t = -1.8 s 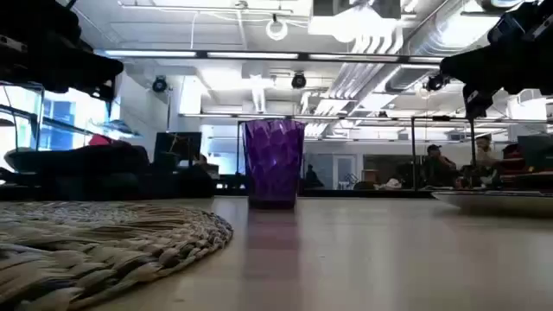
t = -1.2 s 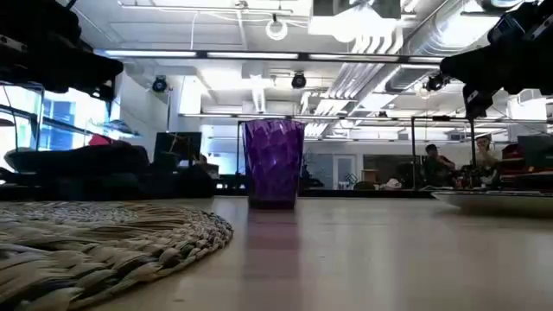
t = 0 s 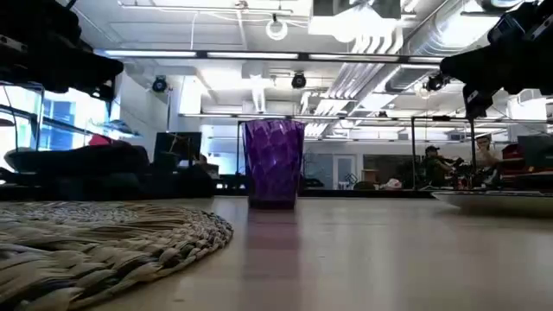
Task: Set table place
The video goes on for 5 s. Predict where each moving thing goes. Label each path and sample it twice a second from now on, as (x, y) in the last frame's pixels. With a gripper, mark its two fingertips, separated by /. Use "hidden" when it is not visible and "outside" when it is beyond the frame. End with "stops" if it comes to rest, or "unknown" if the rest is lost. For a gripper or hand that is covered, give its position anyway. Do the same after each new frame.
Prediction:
left gripper: (123, 67)/(121, 63) (123, 67)/(121, 63) (123, 67)/(121, 63) (123, 67)/(122, 63) (124, 68)/(122, 64) (134, 30)/(132, 25) (167, 15)/(165, 11) (217, 14)/(215, 10) (264, 18)/(261, 14) (282, 64)/(280, 58) (289, 129)/(286, 124)
right gripper: (440, 68)/(442, 62) (440, 68)/(442, 62) (440, 68)/(442, 62) (440, 68)/(442, 62) (440, 68)/(442, 62) (440, 68)/(442, 62) (440, 68)/(442, 62) (440, 68)/(442, 62) (440, 68)/(442, 62) (439, 68)/(441, 62) (436, 55)/(439, 49)

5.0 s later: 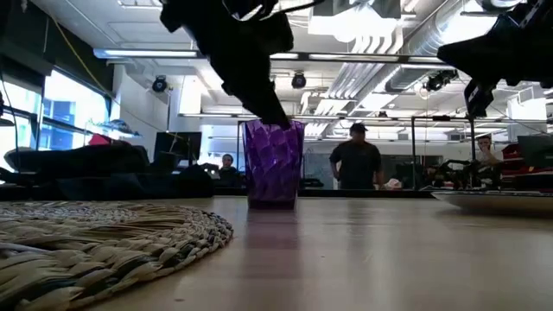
purple plastic cup: (274, 163) (274, 163) (274, 163) (274, 163) (274, 163) (274, 163) (271, 163) (268, 163) (285, 150) (294, 134) (283, 97)
left gripper: (289, 129)/(286, 124) (283, 136)/(286, 132) (275, 111)/(280, 103) (234, 98)/(238, 92) (234, 108)/(238, 104) (271, 109)/(275, 97) (280, 122)/(278, 109) (279, 140)/(272, 125) (288, 139)/(281, 127) (287, 128)/(287, 87) (267, 85)/(279, 35)
right gripper: (436, 55)/(439, 49) (434, 49)/(437, 43) (414, 37)/(416, 31) (341, 43)/(344, 48) (315, 43)/(319, 51) (327, 49)/(331, 53) (332, 53)/(336, 56) (334, 56)/(338, 59) (332, 49)/(336, 54) (327, 41)/(331, 46) (317, 35)/(321, 39)

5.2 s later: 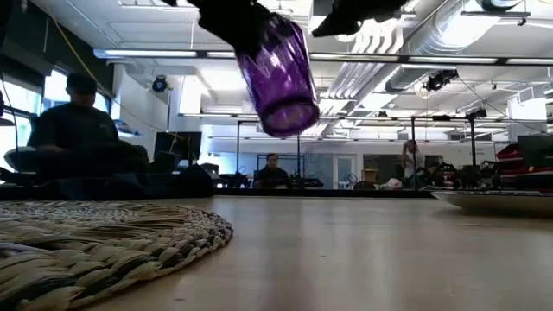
purple plastic cup: (278, 76) (307, 24) (313, 39) (313, 42) (314, 43) (322, 33) (324, 29) (347, 34) (387, 86) (408, 140) (399, 161)
left gripper: (257, 59)/(275, 17) (252, 12)/(270, 0) (272, 15)/(270, 24) (291, 21)/(274, 23) (307, 25)/(280, 21) (315, 16)/(288, 13) (312, 13)/(285, 16) (291, 4)/(274, 6) (279, 18)/(273, 10) (300, 57)/(302, 45) (337, 99)/(343, 89)
right gripper: (311, 33)/(315, 36) (327, 13)/(309, 26) (340, 17)/(304, 54) (332, 26)/(311, 56) (324, 35)/(316, 58) (313, 43)/(316, 57) (311, 44)/(315, 57) (327, 53)/(338, 64) (362, 105)/(374, 105) (384, 157)/(392, 146) (378, 179)/(385, 163)

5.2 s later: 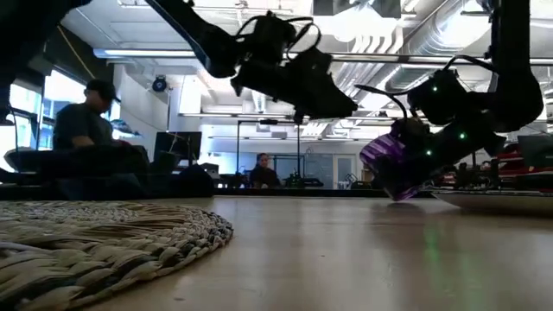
purple plastic cup: (392, 166) (380, 166) (368, 168) (366, 168) (363, 170) (368, 169) (359, 170) (362, 170) (369, 170) (376, 170) (391, 171)
left gripper: (351, 115)/(358, 106) (367, 115)/(349, 71) (382, 135)/(367, 86) (380, 136)/(367, 88) (377, 144)/(366, 97) (382, 145)/(370, 95) (384, 138)/(372, 89) (375, 140)/(368, 93) (363, 145)/(363, 101) (352, 150)/(358, 108) (341, 137)/(346, 82)
right gripper: (372, 184)/(380, 168) (351, 187)/(366, 171) (345, 184)/(359, 173) (342, 183)/(358, 173) (339, 185)/(358, 175) (346, 183)/(366, 176) (350, 181)/(374, 180) (365, 162)/(386, 165) (382, 139)/(399, 144) (400, 116)/(412, 124) (415, 128)/(429, 139)

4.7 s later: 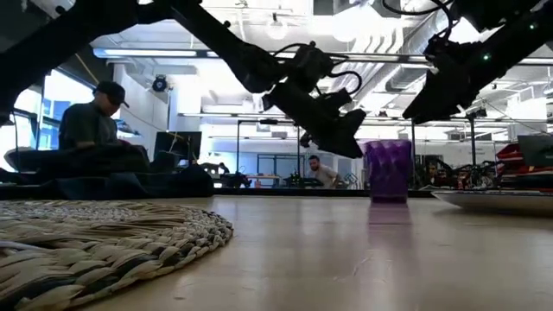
white plate: (506, 201) (506, 201) (506, 201) (506, 201) (506, 201) (505, 201) (501, 200) (499, 199) (497, 193) (480, 180) (465, 166)
left gripper: (362, 156)/(365, 113) (327, 124)/(333, 61) (266, 105)/(269, 52) (213, 136)/(216, 113) (204, 175)/(204, 162) (214, 182)/(213, 170) (220, 164)/(227, 158) (221, 153)/(227, 147) (219, 142)/(225, 136) (206, 145)/(213, 140) (163, 148)/(172, 143)
right gripper: (403, 117)/(415, 124) (424, 136)/(439, 149) (448, 155)/(463, 172) (472, 161)/(491, 176) (507, 176)/(521, 174) (540, 199)/(545, 177) (551, 208)/(551, 181) (551, 205)/(551, 183) (551, 195)/(550, 178) (520, 176)/(519, 157) (491, 149)/(493, 130)

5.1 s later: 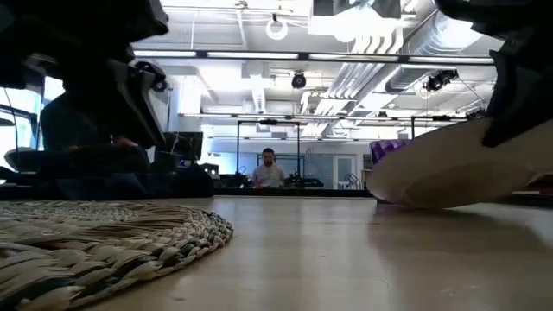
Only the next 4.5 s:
white plate: (461, 163) (444, 159) (408, 151) (359, 121) (357, 121) (353, 120) (336, 113) (357, 124) (303, 140) (286, 164)
round woven placemat: (82, 245) (82, 245) (82, 245) (97, 247) (164, 244) (164, 244) (197, 242) (279, 227) (279, 227) (289, 225)
left gripper: (154, 149)/(164, 143) (134, 143)/(146, 137) (86, 132)/(98, 128) (119, 214)/(137, 208) (253, 160)/(260, 153) (9, 143)/(24, 143) (104, 199)/(116, 195) (204, 195)/(212, 190) (116, 143)/(126, 139) (132, 206)/(144, 202)
right gripper: (485, 143)/(487, 124) (462, 140)/(466, 120) (427, 133)/(431, 113) (385, 104)/(391, 82) (380, 105)/(386, 82) (376, 102)/(382, 79) (362, 95)/(370, 72) (381, 105)/(387, 82) (334, 124)/(340, 98) (308, 155)/(313, 131)

